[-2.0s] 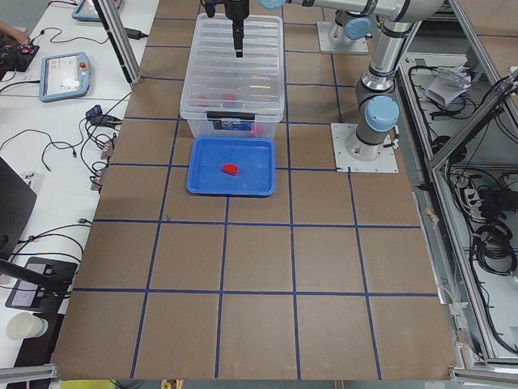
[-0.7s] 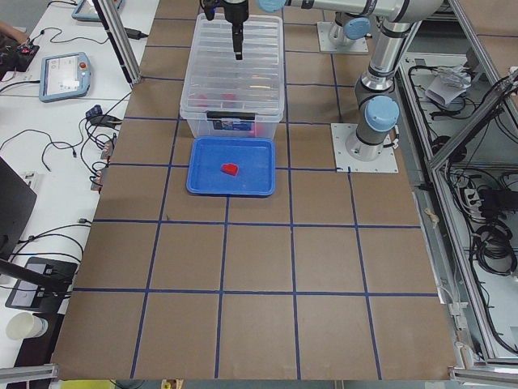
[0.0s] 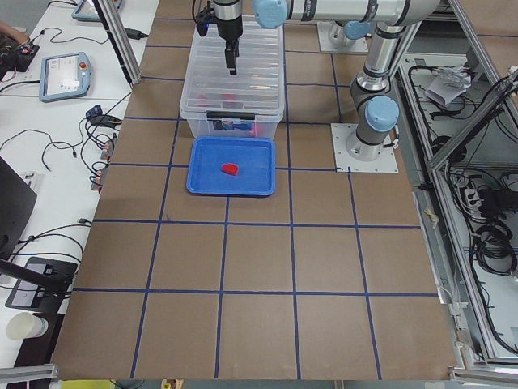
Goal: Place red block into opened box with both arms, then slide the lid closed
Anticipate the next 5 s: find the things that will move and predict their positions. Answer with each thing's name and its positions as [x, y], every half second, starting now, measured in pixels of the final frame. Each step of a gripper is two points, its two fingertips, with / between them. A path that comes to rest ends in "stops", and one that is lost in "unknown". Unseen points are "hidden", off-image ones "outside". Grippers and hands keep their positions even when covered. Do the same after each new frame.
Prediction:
red block: [230, 169] [230, 169] [230, 169] [230, 169] [230, 169] [229, 169] [229, 169] [220, 138] [214, 114] [220, 106] [224, 100]
clear ribbed plastic lid: [235, 62] [235, 58] [235, 54] [236, 47] [236, 39] [237, 36] [237, 32] stops
left gripper: [233, 75]/[231, 68] [229, 110]/[226, 104] [225, 145]/[221, 140] [225, 163]/[221, 159] [227, 171]/[223, 168] [230, 172]/[225, 169] [232, 173]/[227, 169] [224, 144]/[220, 139] [220, 121]/[217, 114] [225, 111]/[222, 106] [228, 106]/[226, 101]

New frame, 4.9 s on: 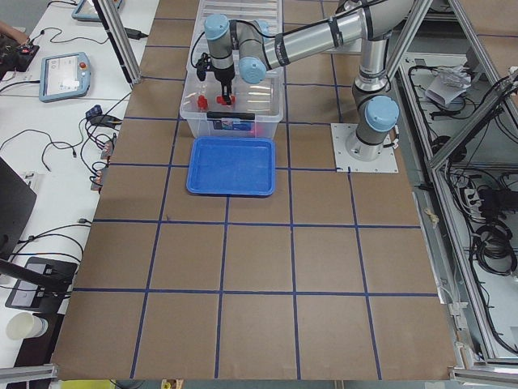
clear ribbed plastic lid: [237, 31] [237, 31] [237, 31] [237, 31] [237, 31] [237, 31] [237, 31] [237, 31] [237, 36] [236, 44] [235, 51]
left gripper: [228, 105]/[226, 100] [228, 110]/[226, 105] [228, 115]/[227, 111] [230, 102]/[229, 96] [233, 80]/[231, 74] [236, 66]/[234, 59] [237, 63]/[236, 56] [239, 60]/[239, 53] [242, 59]/[241, 52] [245, 59]/[245, 53] [248, 60]/[247, 54]

